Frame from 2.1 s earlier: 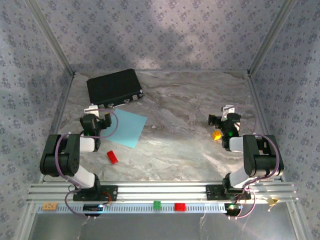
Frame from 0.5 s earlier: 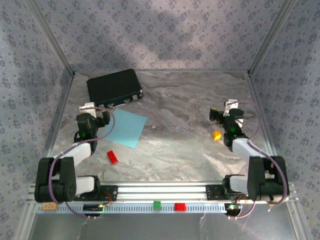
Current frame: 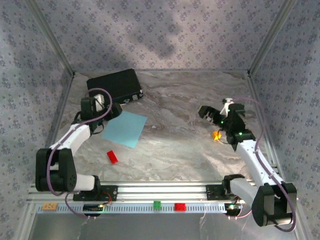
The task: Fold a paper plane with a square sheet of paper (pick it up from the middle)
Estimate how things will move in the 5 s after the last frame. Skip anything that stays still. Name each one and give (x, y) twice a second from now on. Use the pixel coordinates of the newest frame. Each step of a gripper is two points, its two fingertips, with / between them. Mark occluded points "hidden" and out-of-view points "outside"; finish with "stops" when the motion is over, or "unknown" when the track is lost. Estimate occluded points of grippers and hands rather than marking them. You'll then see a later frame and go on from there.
light blue paper sheet: (125, 127) (127, 128) (134, 131) (141, 136) (141, 136) (144, 138) (149, 140) (152, 142) stops
robot's left gripper: (106, 114)/(119, 108) (118, 129)/(131, 123) (130, 135)/(143, 128) (136, 130)/(151, 125) (132, 135)/(147, 133) (139, 141)/(154, 137) (146, 144)/(162, 138) (138, 135)/(154, 133) (142, 139)/(159, 138) stops
robot's right gripper: (201, 109)/(214, 115) (183, 123)/(197, 127) (188, 128)/(202, 134) (189, 129)/(202, 135) (186, 129)/(199, 135) (191, 128)/(204, 136) (196, 128)/(208, 137) (189, 128)/(201, 136) (183, 133)/(198, 139) stops

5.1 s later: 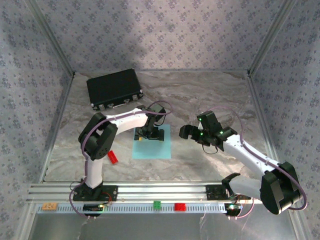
light blue paper sheet: (152, 142) (152, 142) (152, 142) (152, 142) (157, 140) (171, 135) (171, 137) (171, 139) (170, 141) (168, 142) (165, 142)
robot's left gripper: (142, 140)/(159, 140) (142, 140)/(159, 141) (142, 140)/(159, 141) (145, 140)/(159, 141) (151, 135)/(159, 135) (167, 132)/(173, 131) (162, 137)/(167, 134) (166, 139)/(170, 136) (163, 141)/(168, 138) (160, 142)/(168, 138) (155, 142)/(162, 140)
robot's right gripper: (182, 133)/(197, 138) (183, 134)/(198, 139) (184, 134)/(200, 140) (186, 132)/(202, 138) (191, 129)/(206, 137) (196, 127)/(209, 135) (195, 130)/(205, 138) (192, 129)/(202, 136) (188, 131)/(198, 138) (186, 133)/(197, 139) (181, 135)/(191, 140)

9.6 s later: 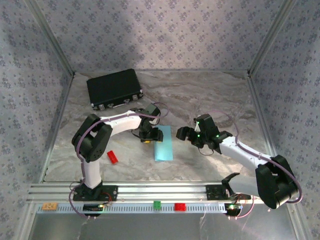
robot's left gripper: (150, 142)/(160, 142) (150, 142)/(160, 142) (150, 142)/(160, 142) (150, 143)/(160, 142) (150, 143)/(160, 142) (151, 142)/(160, 142) (153, 129)/(158, 127) (162, 133)/(162, 133) (162, 137)/(162, 137) (158, 141)/(158, 141) (158, 136)/(158, 136)
robot's right gripper: (178, 135)/(189, 140) (177, 136)/(189, 141) (178, 138)/(183, 141) (172, 139)/(172, 139) (166, 139)/(166, 139) stops

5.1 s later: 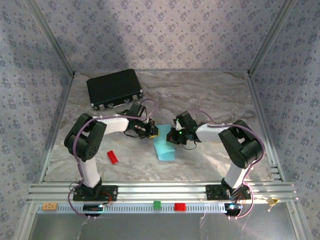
robot's left gripper: (159, 135)/(159, 135) (157, 136)/(157, 136) (157, 133)/(157, 133) (157, 130)/(157, 130) (157, 131)/(157, 131) (153, 125)/(153, 125) (152, 119)/(152, 119) (158, 141)/(158, 141) (160, 141)/(160, 141) (158, 146)/(158, 146) (158, 146)/(158, 146)

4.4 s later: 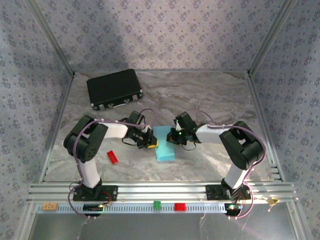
robot's left gripper: (158, 146)/(158, 146) (156, 146)/(156, 146) (158, 149)/(158, 149) (156, 149)/(156, 149) (159, 148)/(159, 148) (157, 152)/(157, 152) (159, 150)/(159, 150) (157, 155)/(157, 155) (158, 154)/(158, 154) (158, 158)/(158, 158) (158, 159)/(158, 159)

